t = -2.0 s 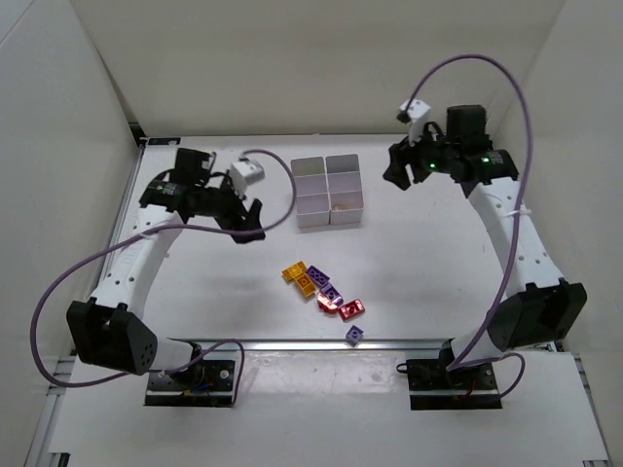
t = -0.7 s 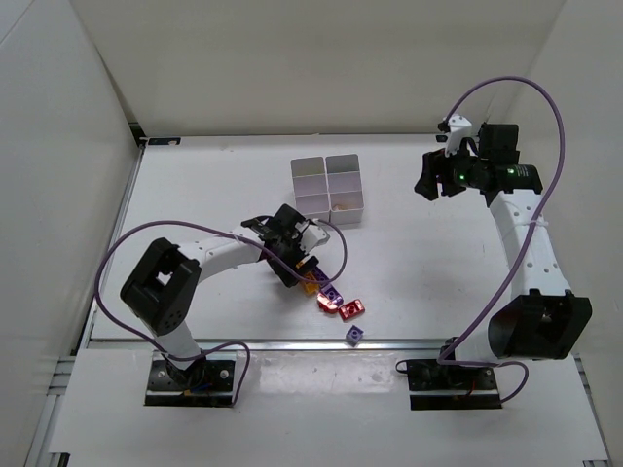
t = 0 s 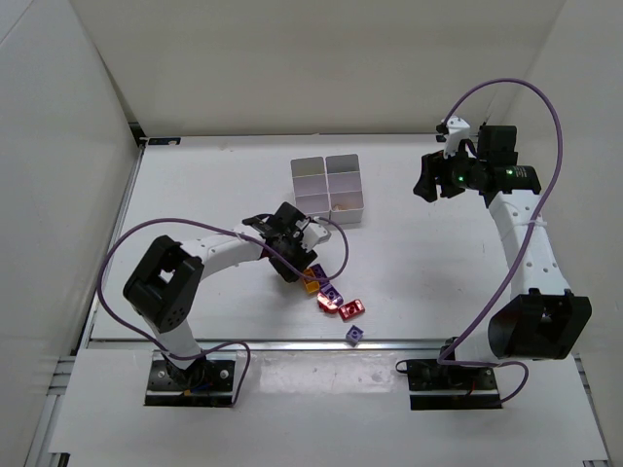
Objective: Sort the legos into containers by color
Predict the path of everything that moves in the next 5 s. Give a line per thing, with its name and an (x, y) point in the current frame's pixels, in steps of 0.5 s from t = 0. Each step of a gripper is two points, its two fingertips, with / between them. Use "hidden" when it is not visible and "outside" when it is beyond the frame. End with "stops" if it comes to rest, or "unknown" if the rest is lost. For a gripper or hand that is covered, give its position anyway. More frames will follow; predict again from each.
orange lego brick: hidden hidden hidden hidden (296, 165) (306, 178) (310, 179) (312, 180) hidden (307, 191) (307, 191)
robot's left gripper: (287, 266)/(297, 279) (287, 266)/(293, 273) (280, 193)/(286, 202) (268, 154)/(269, 165) (292, 157)/(289, 167) (301, 177)/(295, 184) (304, 174)/(299, 181) (309, 169)/(300, 180) (310, 151)/(302, 165) (257, 115)/(271, 147) (293, 202)/(288, 229)
robot's right gripper: (415, 190)/(436, 181) (414, 192)/(435, 183) (413, 191)/(434, 182) (414, 184)/(435, 175) (414, 182)/(435, 173) (414, 180)/(437, 171) (414, 179)/(438, 169) (414, 180)/(437, 170) (414, 179)/(437, 169) (407, 181)/(428, 172) (404, 183)/(425, 173)

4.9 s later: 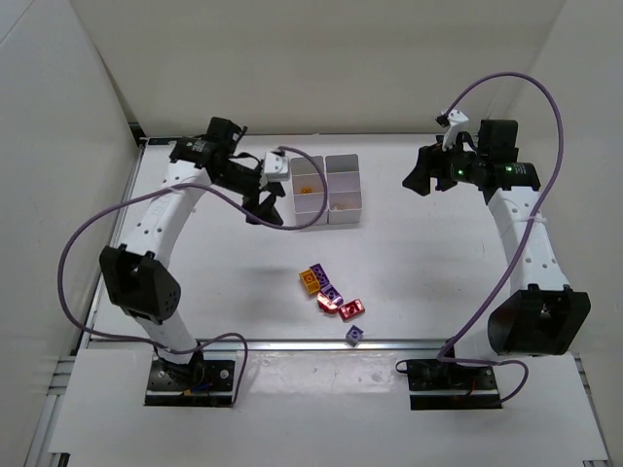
orange lego brick: (310, 281) (310, 281) (310, 281) (310, 282) (310, 283) (310, 283) (310, 277) (311, 254) (313, 215) (315, 177) (312, 184)
robot's left gripper: (286, 196)/(284, 222) (316, 239)/(298, 261) (316, 264)/(296, 281) (315, 279)/(294, 295) (319, 274)/(298, 289) (318, 277)/(303, 287) (309, 287)/(300, 294) (316, 202)/(310, 213) (316, 171)/(313, 182) (315, 171)/(312, 182) (312, 179)/(310, 189)
robot's right gripper: (404, 182)/(425, 172) (419, 187)/(442, 177) (429, 190)/(454, 181) (431, 194)/(456, 185) (431, 198)/(456, 189) (432, 198)/(458, 189) (433, 198)/(458, 189) (425, 195)/(447, 188) (418, 188)/(438, 183) stops

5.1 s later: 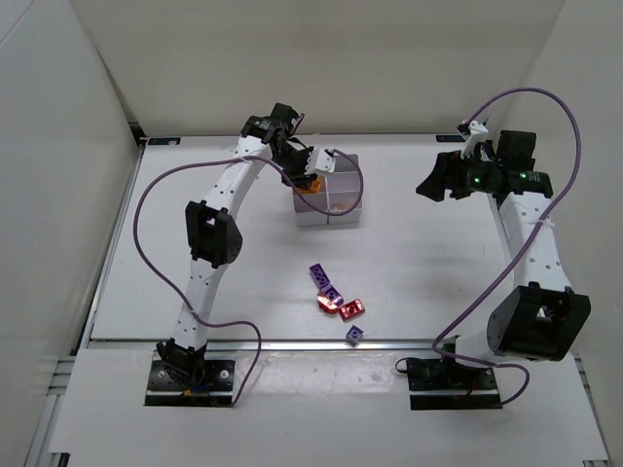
long purple lego brick: (319, 274) (319, 274) (319, 274) (319, 274) (319, 274) (319, 274) (321, 274) (324, 265) (327, 219) (322, 187) hidden
robot's left gripper: (311, 179)/(309, 189) (310, 176)/(308, 186) (311, 163)/(310, 185) (296, 97)/(308, 122) (191, 155)/(224, 160) (164, 175)/(201, 174) (165, 181)/(202, 182) (167, 184)/(203, 185) (176, 179)/(211, 179) (180, 173)/(214, 172) (181, 175)/(215, 174)
robot's right gripper: (417, 189)/(438, 183) (417, 189)/(438, 184) (417, 189)/(438, 184) (380, 206)/(398, 193) (325, 259)/(339, 248) (316, 269)/(336, 261) (310, 273)/(328, 265) (313, 267)/(321, 263) (313, 201)/(323, 196) (314, 167)/(324, 165) (297, 182)/(306, 176)

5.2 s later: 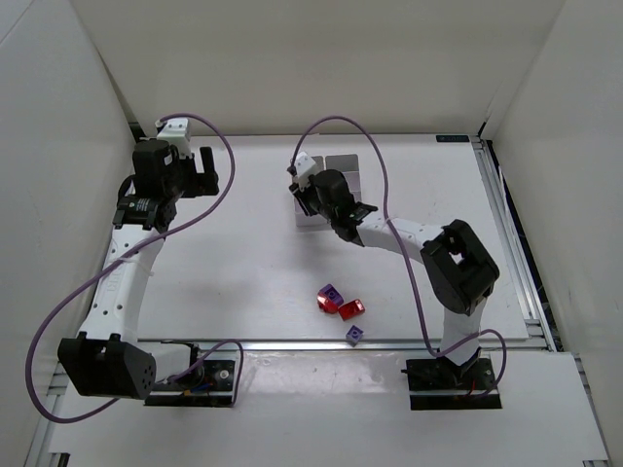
long purple lego brick: hidden hidden hidden (347, 178) (347, 180) (342, 187) stops
robot's left gripper: (181, 176)/(215, 175) (183, 177)/(217, 177) (186, 179)/(219, 179) (192, 180)/(224, 181) (193, 180)/(225, 181) (195, 179)/(227, 180) (197, 179)/(229, 180) (195, 178)/(227, 181) (193, 182)/(225, 186) stops
robot's right gripper: (299, 195)/(308, 188) (298, 192)/(306, 184) (323, 154)/(333, 149) (343, 159)/(353, 156) (342, 163)/(352, 161) (338, 166)/(355, 161) (327, 217)/(335, 200) (334, 281)/(336, 271) (331, 286)/(332, 281) (333, 289)/(335, 284) (332, 290)/(332, 288)

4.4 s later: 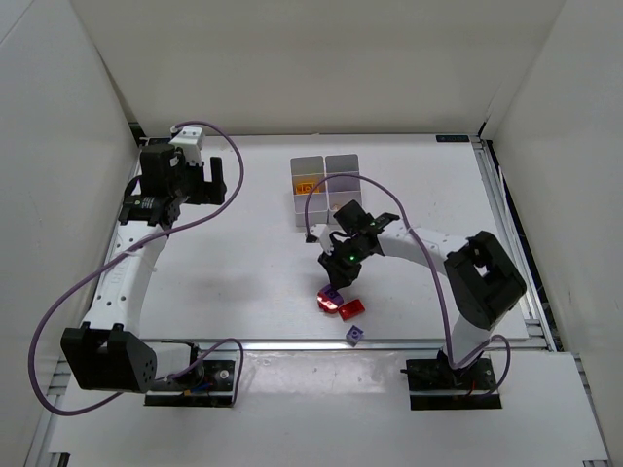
purple lego brick: (331, 294) (332, 295) (336, 282) (347, 243) hidden hidden hidden hidden hidden (340, 190) (340, 190)
robot's right gripper: (332, 288)/(334, 283) (332, 290)/(333, 288) (333, 288)/(333, 288) (349, 233)/(349, 233) (351, 180)/(351, 180) (345, 159)/(345, 159) (349, 161)/(349, 161) (347, 168)/(348, 166) (345, 172)/(351, 166) (352, 188)/(361, 176) (355, 305)/(351, 286)

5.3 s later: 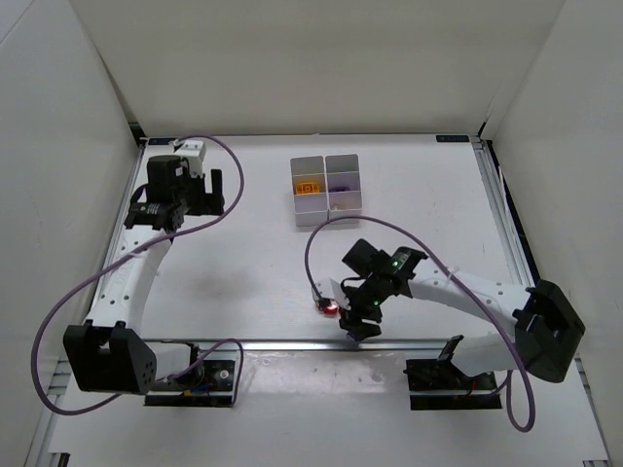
small square purple lego brick: (354, 335) hidden hidden hidden hidden hidden hidden hidden hidden hidden (350, 189)
robot's left gripper: (190, 197)/(222, 200) (181, 211)/(214, 213) (179, 212)/(213, 214) (177, 211)/(211, 214) (179, 213)/(213, 216) (211, 225)/(239, 230) (208, 222)/(236, 227) (205, 222)/(234, 226) (206, 219)/(235, 224) (254, 220)/(270, 236) (318, 264)/(316, 289)
robot's right gripper: (355, 339)/(350, 318) (358, 343)/(354, 315) (356, 347)/(350, 320) (357, 346)/(351, 328) (354, 330)/(352, 314) (334, 200)/(345, 188) (341, 172)/(353, 164) (342, 174)/(353, 167) (339, 186)/(356, 174) (374, 186)/(391, 170) (410, 271)/(416, 246)

